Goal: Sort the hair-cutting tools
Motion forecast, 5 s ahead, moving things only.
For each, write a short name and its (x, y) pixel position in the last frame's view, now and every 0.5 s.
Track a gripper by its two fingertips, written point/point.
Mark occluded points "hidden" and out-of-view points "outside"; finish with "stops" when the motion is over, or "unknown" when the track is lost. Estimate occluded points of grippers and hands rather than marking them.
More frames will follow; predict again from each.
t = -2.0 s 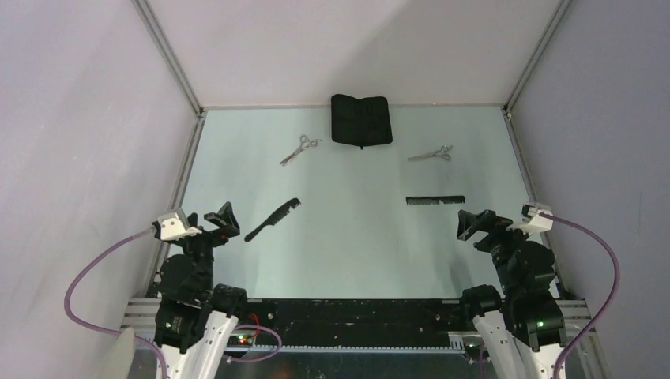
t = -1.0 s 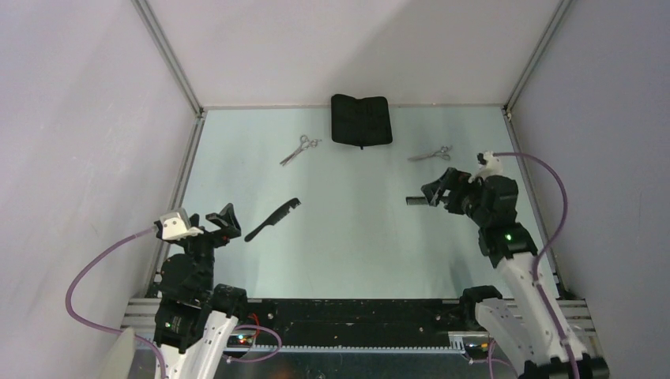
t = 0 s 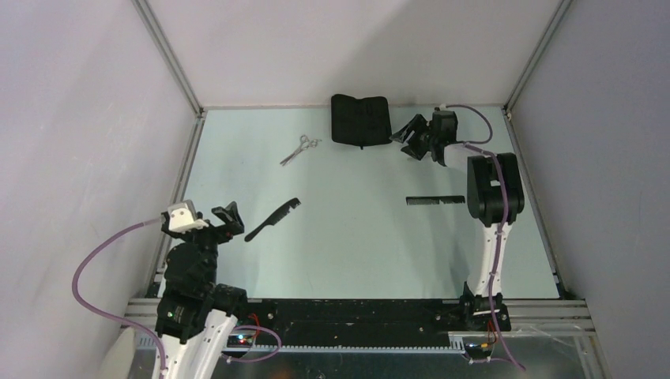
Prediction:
black zip case: (361, 120) (361, 120) (361, 121) (362, 134) (356, 170) (358, 211) (358, 228) stops
robot's left gripper: (201, 211)/(233, 201) (204, 210)/(237, 201) (204, 210)/(237, 201) (204, 210)/(236, 201) (203, 211)/(235, 203) (204, 212)/(236, 204) (205, 212)/(237, 204) (206, 212)/(238, 204) (212, 212)/(244, 205) (232, 203)/(263, 200) (261, 203)/(286, 205)
robot's right gripper: (392, 137)/(402, 148) (388, 130)/(395, 141) (388, 136)/(390, 139) (390, 145)/(390, 145) (387, 177)/(387, 177) (393, 229)/(393, 229) (392, 246)/(395, 249) (391, 248)/(404, 258) (400, 221)/(420, 231) (414, 207)/(436, 216) (412, 211)/(434, 219)

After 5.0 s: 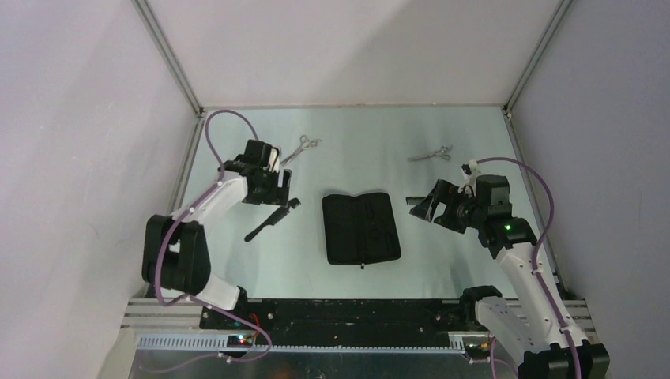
black comb with handle: (273, 219) (273, 219) (275, 220) (282, 227) (283, 229) (283, 229) (283, 229) (281, 231) stops
robot's left gripper: (261, 203)/(286, 205) (264, 212)/(288, 214) (272, 215)/(288, 216) (283, 221)/(293, 218) (270, 219)/(294, 211) (254, 242)/(276, 224) (261, 243)/(277, 224) (266, 235)/(274, 226) (272, 225)/(273, 224) (275, 216)/(289, 211) (265, 235)/(287, 223)
robot's right gripper: (412, 211)/(434, 219) (410, 211)/(432, 218) (411, 212)/(433, 219) (411, 213)/(433, 220) (404, 223)/(428, 224) (394, 231)/(419, 226) (396, 234)/(422, 226) (396, 235)/(422, 227) (394, 239)/(420, 229) (392, 243)/(418, 232) (391, 244)/(417, 232)

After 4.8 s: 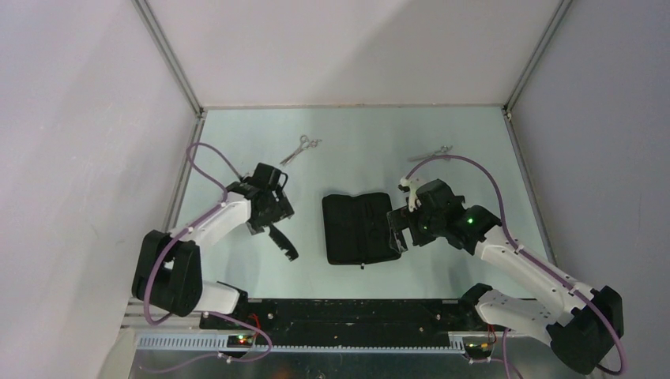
robot's left gripper: (264, 229)/(287, 216) (268, 239)/(289, 226) (271, 238)/(284, 230) (277, 235)/(284, 231) (274, 233)/(288, 225) (274, 242)/(291, 232) (277, 242)/(288, 235) (283, 238)/(287, 236) (276, 244)/(295, 233) (278, 249)/(296, 240) (284, 246)/(297, 239)

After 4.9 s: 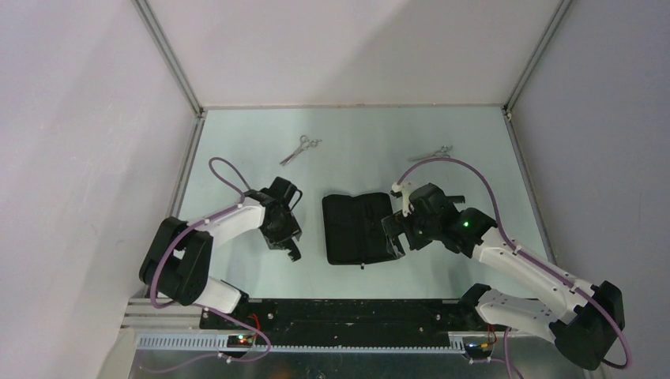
black zip case: (361, 228) (361, 228) (361, 228) (361, 228) (361, 228) (361, 228) (361, 228) (361, 225) (357, 202) (354, 186) (354, 186)
black comb with handle: (282, 233) (283, 232) (285, 231) (285, 231) (285, 231) (287, 233) (297, 240) stops
robot's left gripper: (282, 247)/(297, 239) (288, 245)/(294, 241) (285, 240)/(296, 233) (261, 230)/(281, 216) (268, 216)/(280, 209) (277, 224)/(283, 221) (284, 246)/(291, 240) (245, 213)/(272, 198) (209, 211)/(241, 198) (201, 214)/(234, 201) (189, 217)/(220, 200)
robot's right gripper: (389, 248)/(413, 234) (388, 249)/(413, 234) (386, 251)/(411, 236) (362, 252)/(385, 231) (344, 258)/(365, 236) (343, 262)/(363, 238) (339, 265)/(355, 242) (353, 266)/(366, 242) (370, 251)/(379, 226) (361, 203)/(374, 180) (315, 255)/(330, 231)

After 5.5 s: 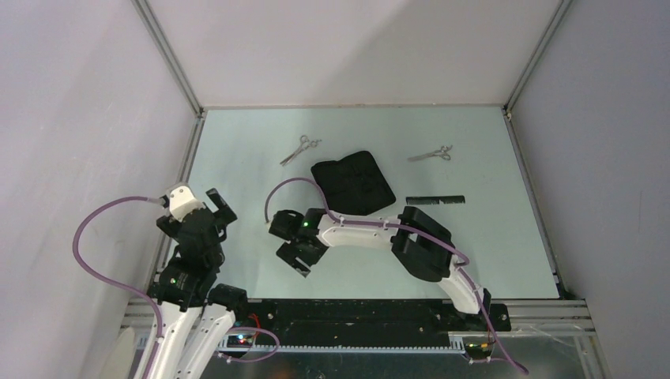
black comb with handle: (297, 240) (297, 240) (297, 240) (297, 240) (297, 239) (297, 239) (300, 240) (318, 249) (327, 251) stops
robot's left gripper: (187, 218)/(218, 200) (188, 217)/(220, 200) (190, 217)/(221, 200) (190, 217)/(222, 200) (190, 217)/(222, 200) (190, 217)/(222, 200) (192, 216)/(223, 200) (196, 215)/(227, 200) (222, 218)/(251, 204) (239, 228)/(265, 215) (245, 230)/(271, 216)
robot's right gripper: (308, 270)/(323, 251) (312, 265)/(322, 252) (324, 261)/(325, 259) (325, 268)/(335, 255) (306, 264)/(318, 249) (308, 259)/(318, 248) (315, 259)/(320, 252) (343, 265)/(346, 259) (351, 259)/(352, 256) (342, 267)/(351, 252) (343, 271)/(351, 258)

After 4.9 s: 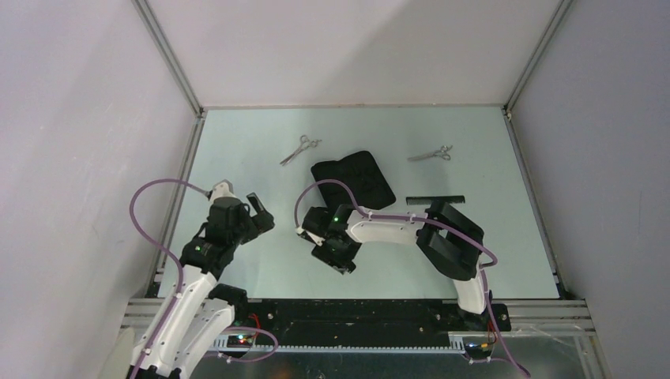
robot's left gripper: (245, 230)/(270, 216) (251, 231)/(276, 219) (268, 232)/(287, 223) (291, 229)/(293, 228) (298, 233)/(298, 233) (300, 231)/(300, 231) (298, 233)/(298, 233) (289, 233)/(290, 233) (262, 233)/(275, 222) (271, 245)/(285, 234) (274, 245)/(288, 234)
robot's right gripper: (343, 271)/(351, 258) (346, 264)/(347, 261) (344, 264)/(347, 260) (342, 265)/(351, 251) (340, 266)/(349, 252) (340, 270)/(349, 256) (332, 266)/(341, 252) (330, 263)/(336, 254) (329, 257)/(330, 255) (345, 260)/(352, 250) (348, 273)/(356, 257)

